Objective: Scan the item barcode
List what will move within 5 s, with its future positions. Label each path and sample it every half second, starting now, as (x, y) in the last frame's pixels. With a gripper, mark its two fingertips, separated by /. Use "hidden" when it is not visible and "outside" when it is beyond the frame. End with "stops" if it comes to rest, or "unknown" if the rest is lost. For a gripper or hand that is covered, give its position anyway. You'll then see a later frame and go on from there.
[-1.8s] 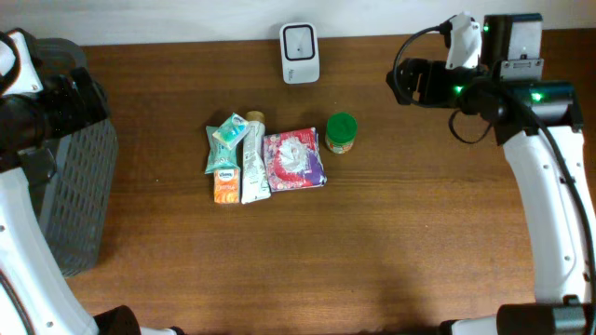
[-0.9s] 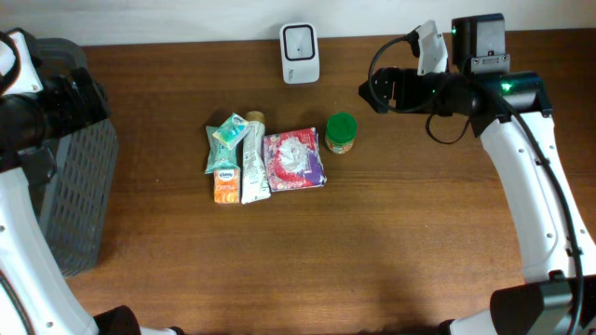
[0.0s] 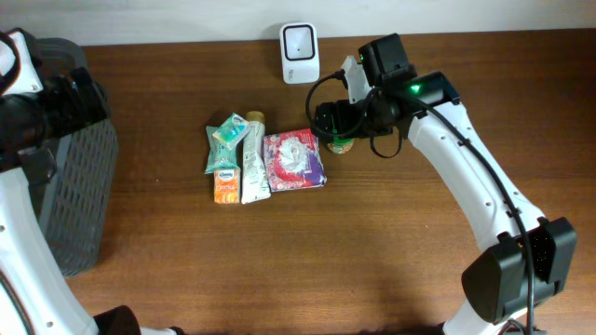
jar with green lid: (341, 133) (341, 133) (341, 133) (342, 136) (344, 139) (346, 142) (354, 155) (354, 154) (354, 155) hidden hidden
robot's right gripper: (310, 129)/(351, 123) (304, 142)/(345, 142) (317, 98)/(358, 102) (324, 91)/(363, 105) (330, 103)/(366, 124) (332, 132)/(357, 144) (331, 135)/(373, 145) (337, 135)/(377, 150) (338, 149)/(376, 159) (342, 139)/(366, 145) (296, 10)/(320, 14)

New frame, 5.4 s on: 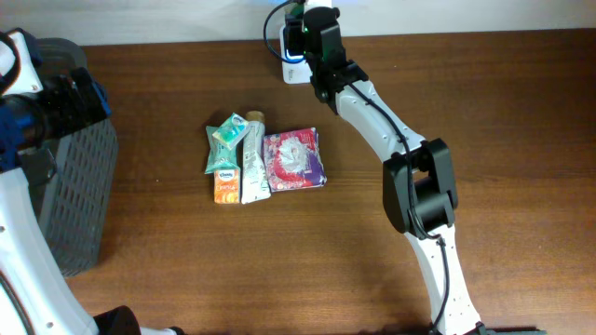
jar with green lid: (296, 17) hidden hidden hidden (542, 126) stops
red and purple packet: (294, 160) (294, 160) (294, 160) (294, 160) (294, 160) (294, 160) (294, 160) (294, 160) (298, 161) (320, 153) (320, 156)
robot's right gripper: (286, 14)/(309, 12) (302, 25)/(325, 25) (526, 83)/(540, 102) (545, 107)/(563, 132) (396, 72)/(433, 84) (344, 106)/(384, 106) (326, 137)/(361, 139) (300, 156)/(336, 155) (311, 165)/(312, 165) (333, 152)/(333, 152) (344, 158)/(344, 158)

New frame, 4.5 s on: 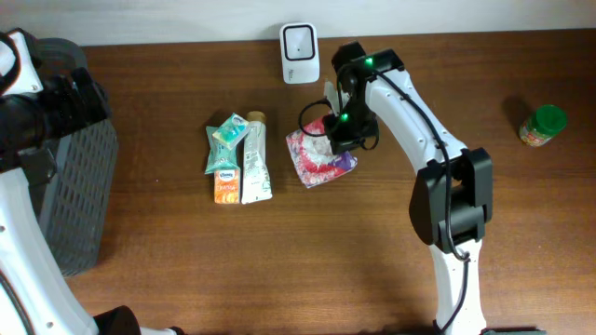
red and purple packet: (320, 153) (320, 156) (319, 160) (319, 163) (319, 163) (314, 151) (291, 92) (284, 60) (331, 103) (332, 142) (332, 158)
robot's right gripper: (333, 152)/(333, 152) (344, 158)/(344, 158) (333, 155)/(361, 145) (342, 111)/(385, 108) (344, 130)/(374, 131) (324, 166)/(331, 167) (308, 92)/(308, 92) (302, 64)/(302, 64) (343, 104)/(343, 103) (329, 160)/(365, 147) (360, 121)/(400, 120)

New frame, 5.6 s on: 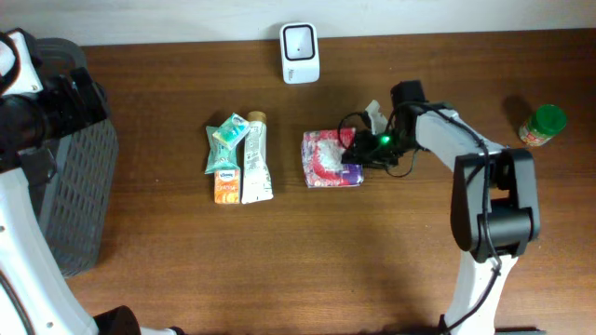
red and purple packet: (332, 158) (299, 35) (380, 32) (467, 59) (498, 122) stops
white tube with gold cap: (255, 159) (255, 159) (255, 159) (255, 159) (255, 159) (255, 159) (257, 159) (271, 137) (291, 104) (302, 87) (302, 87)
small teal tissue pack: (231, 130) (231, 130) (231, 130) (231, 130) (231, 130) (231, 130) (231, 130) (239, 138) (250, 149) stops
robot's right gripper: (340, 159)/(349, 161) (319, 14)/(319, 14) (311, 34)/(311, 34) (505, 82)/(505, 82) (372, 77)/(401, 90) (261, 134)/(298, 122) (251, 161)/(264, 160) (251, 165)/(251, 165) (282, 108)/(283, 108) (298, 95)/(298, 95) (298, 95)/(298, 95)

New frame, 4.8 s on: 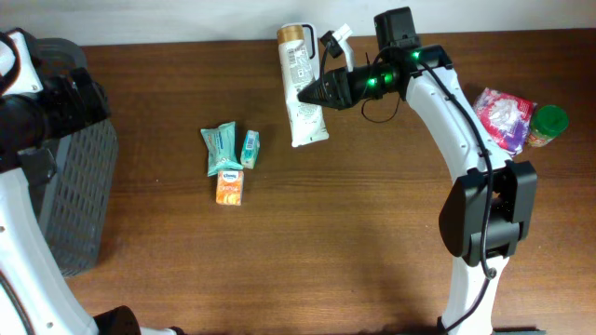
jar with green lid: (546, 127) (546, 127) (546, 127) (546, 127) (546, 127) (546, 127) (546, 127) (546, 127) (546, 127) (546, 127) (562, 130)
red and purple packet: (498, 122) (498, 122) (498, 122) (498, 122) (498, 122) (498, 122) (498, 122) (498, 122) (498, 122) (498, 122) (518, 127)
white tube with gold cap: (302, 87) (302, 87) (307, 96) (369, 149) (356, 158) (356, 157) (335, 119) (309, 71) (301, 62) (395, 81) (476, 114)
robot's right gripper: (298, 95)/(298, 95) (298, 95)/(298, 95) (304, 102)/(304, 102) (382, 156)/(385, 155) (344, 136)/(387, 130) (349, 155)/(367, 153) (344, 155)/(344, 155) (301, 31)/(301, 31) (296, 63)/(296, 63) (382, 45)/(382, 45) (486, 129)/(493, 131)

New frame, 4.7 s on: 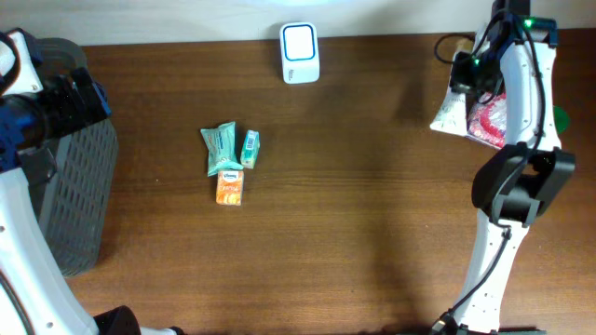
jar with green lid: (546, 127) (574, 133) stops
red and purple packet: (498, 122) (531, 130) stops
white tube with gold cap: (457, 90) (488, 129) stops
small teal tissue pack: (250, 149) (250, 149) (250, 149) (250, 149) (250, 151) (324, 155) (322, 161) stops
robot's right gripper: (454, 89)/(454, 90) (442, 104)/(482, 113) (282, 110)/(319, 109) (245, 137)/(274, 136) (239, 151)/(260, 150) (327, 154)/(328, 154) (286, 148)/(328, 136) (363, 98)/(397, 104) (363, 128)/(399, 131) (330, 144)/(358, 145) (325, 161)/(344, 162)

